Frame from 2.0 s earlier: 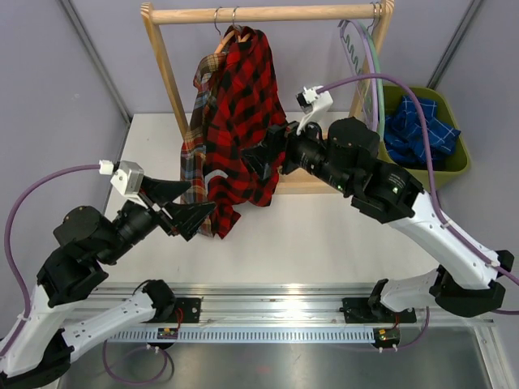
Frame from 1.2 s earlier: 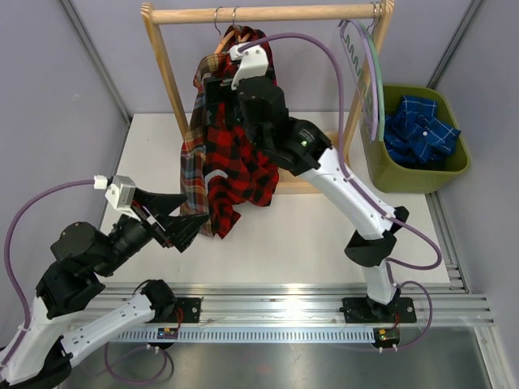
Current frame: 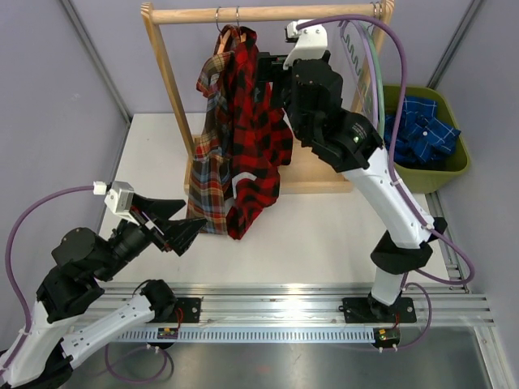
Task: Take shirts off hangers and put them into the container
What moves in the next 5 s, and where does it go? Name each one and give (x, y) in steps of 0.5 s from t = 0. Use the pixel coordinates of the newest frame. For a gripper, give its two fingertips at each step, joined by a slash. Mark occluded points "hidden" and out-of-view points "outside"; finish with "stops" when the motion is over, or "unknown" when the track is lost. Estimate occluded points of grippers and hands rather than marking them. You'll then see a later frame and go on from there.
red and black checked shirt: (257, 134) (249, 135) (252, 132) (253, 133) (255, 132) (258, 133) (261, 133) (267, 134) (285, 137) (301, 162) (316, 209)
orange plastic hanger: (250, 70) (244, 69) (246, 68) (247, 66) (249, 66) (254, 67) (259, 68) (266, 70) (288, 75) (299, 107) (301, 164)
robot's left gripper: (186, 201)/(206, 217) (187, 202)/(207, 218) (186, 204)/(206, 220) (182, 206)/(202, 222) (183, 207)/(204, 223) (183, 207)/(203, 223) (180, 209)/(200, 224) (180, 210)/(200, 225) (180, 210)/(200, 225) (185, 208)/(206, 222) (215, 184)/(236, 197)
robot's right gripper: (258, 75)/(295, 72) (221, 108)/(252, 97) (230, 91)/(259, 86) (228, 91)/(255, 87) (234, 82)/(256, 80) (225, 88)/(252, 84) (245, 84)/(256, 84) (263, 85)/(266, 84) (292, 86)/(296, 85) (332, 130)/(336, 129) (340, 197)/(343, 196)

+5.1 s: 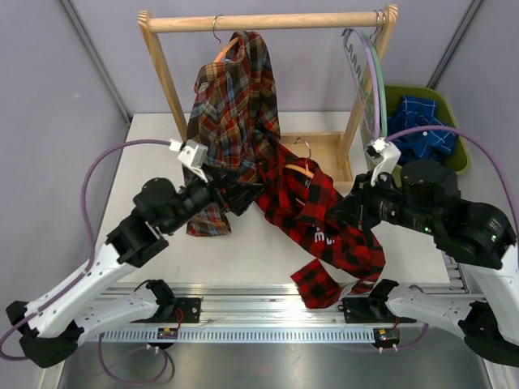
red and black checked shirt: (320, 223) (320, 224) (320, 224) (320, 222) (317, 218) (309, 203) (305, 194) (305, 192) (302, 186) (299, 179) (295, 173)
orange plastic hanger: (302, 180) (298, 185) (299, 185) (303, 180) (308, 172) (297, 151) (285, 145) (284, 146) (279, 135) (273, 124) (268, 117)
robot's left gripper: (240, 173)/(262, 185) (279, 164)/(300, 178) (298, 165)/(316, 177) (308, 167)/(311, 169) (315, 160)/(315, 160) (300, 117)/(300, 117) (297, 124)/(297, 125) (288, 122)/(289, 122) (301, 118)/(301, 118) (306, 111)/(307, 111) (260, 83)/(261, 83)
robot's right gripper: (331, 209)/(334, 208) (325, 214)/(328, 212) (326, 215)/(329, 214) (326, 216)/(329, 214) (321, 221)/(343, 207) (342, 230)/(365, 217) (332, 225)/(360, 214) (351, 213)/(356, 212) (359, 217)/(362, 216) (361, 212)/(364, 211) (362, 229)/(381, 223)

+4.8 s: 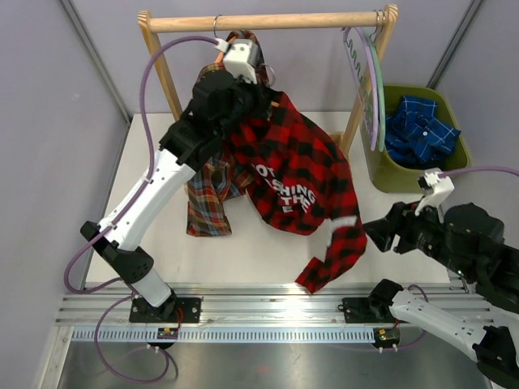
red and black checked shirt: (297, 174) (293, 169) (290, 167) (290, 169) (294, 164) (298, 168) (306, 169) (310, 185) (302, 209) (299, 207) (297, 215)
orange plastic hanger: (269, 116) (266, 120) (265, 122) (266, 124) (263, 114) (263, 117) (254, 121) (248, 141) (236, 155) (215, 174) (224, 178)
robot's left gripper: (274, 92)/(274, 92) (267, 88)/(267, 88) (269, 96)/(269, 96) (271, 98)/(271, 98) (267, 86)/(267, 86) (266, 92)/(266, 92) (241, 89)/(242, 89) (214, 109)/(214, 109) (190, 125)/(191, 125) (175, 131)/(175, 130) (206, 126)/(206, 126)
robot's right gripper: (362, 224)/(380, 219) (340, 220)/(369, 212) (340, 195)/(375, 188) (333, 192)/(338, 191) (350, 204)/(350, 204) (384, 201)/(384, 201) (423, 196)/(423, 196) (435, 195)/(435, 195) (426, 194)/(426, 194) (421, 189)/(421, 189) (396, 196)/(396, 196)

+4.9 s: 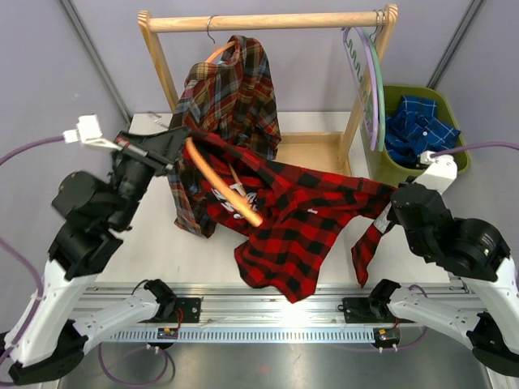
red and black checked shirt: (295, 213) (309, 230) (315, 237) stops
orange plastic hanger: (219, 173) (263, 211) (286, 227) (295, 225) (308, 217) (313, 219) (319, 216) (324, 206) (320, 163) (320, 116) (326, 98)
robot's left gripper: (187, 127)/(188, 126) (281, 183)/(281, 183) (283, 171)/(283, 171) (296, 179)/(296, 179) (309, 168)/(309, 168) (314, 172)/(314, 172) (311, 169)/(318, 174) (284, 160)/(315, 177) (221, 179)/(251, 192) (214, 195)/(242, 206) (211, 198)/(239, 209)
robot's right gripper: (398, 196)/(398, 196) (382, 193)/(382, 193) (340, 198)/(375, 193) (334, 183)/(367, 173) (319, 198)/(340, 190) (317, 206)/(325, 204) (321, 206)/(325, 205) (328, 201)/(332, 200) (326, 166)/(331, 165) (325, 111)/(330, 110) (337, 90)/(342, 90)

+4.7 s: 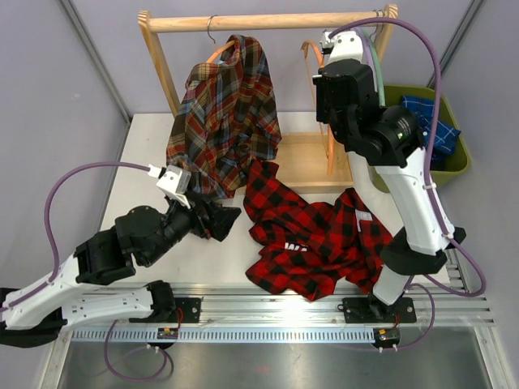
red and black checked shirt: (316, 238) (316, 238) (316, 238) (316, 238) (316, 238) (316, 238) (316, 238) (315, 238) (306, 235) (305, 235) (316, 241)
orange plastic hanger: (321, 100) (331, 96) (336, 86) (333, 82) (330, 81) (327, 81) (331, 80) (336, 79) (333, 79) (328, 80) (327, 79)
robot's left gripper: (212, 197)/(239, 208) (212, 198)/(239, 209) (215, 200)/(243, 211) (215, 201)/(242, 212) (208, 202)/(234, 213) (212, 203)/(240, 214) (214, 204)/(242, 215) (214, 207)/(242, 217) stops
robot's right gripper: (326, 97)/(331, 97) (338, 86)/(343, 86) (339, 80)/(344, 80) (336, 62)/(341, 62) (328, 74)/(332, 74) (327, 112)/(366, 109) (294, 232)/(323, 223) (299, 236)/(328, 237) (288, 241)/(315, 244) (283, 234)/(284, 234) (325, 239)/(325, 239)

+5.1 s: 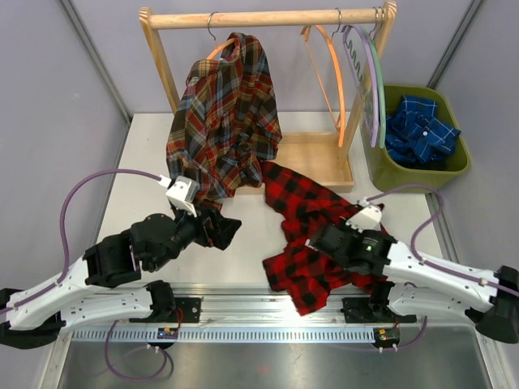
red and black checked shirt: (321, 240) (361, 223) (401, 206) (437, 178) (454, 135) (454, 92) (454, 50) (444, 75) (430, 112) (420, 125) (419, 132)
orange plastic hanger: (327, 79) (330, 80) (333, 80) (336, 79) (336, 78) (334, 78) (333, 79) (337, 77) (338, 76) (334, 78) (334, 78)
robot's left gripper: (213, 211)/(240, 221) (212, 212)/(240, 222) (214, 213)/(241, 223) (210, 212)/(237, 222) (205, 212)/(230, 221) (212, 210)/(240, 220) (218, 211)/(246, 220) (223, 210)/(252, 220) (229, 215)/(256, 224) (224, 217)/(251, 226) (220, 216)/(245, 225)
robot's right gripper: (334, 237)/(335, 237) (360, 206)/(361, 207) (410, 185)/(410, 186) (457, 156)/(458, 157) (461, 104)/(462, 105) (478, 26)/(479, 26) outside (459, 22)/(460, 22) (433, 106)/(433, 107) (402, 143)/(402, 143) (398, 133)/(415, 145)

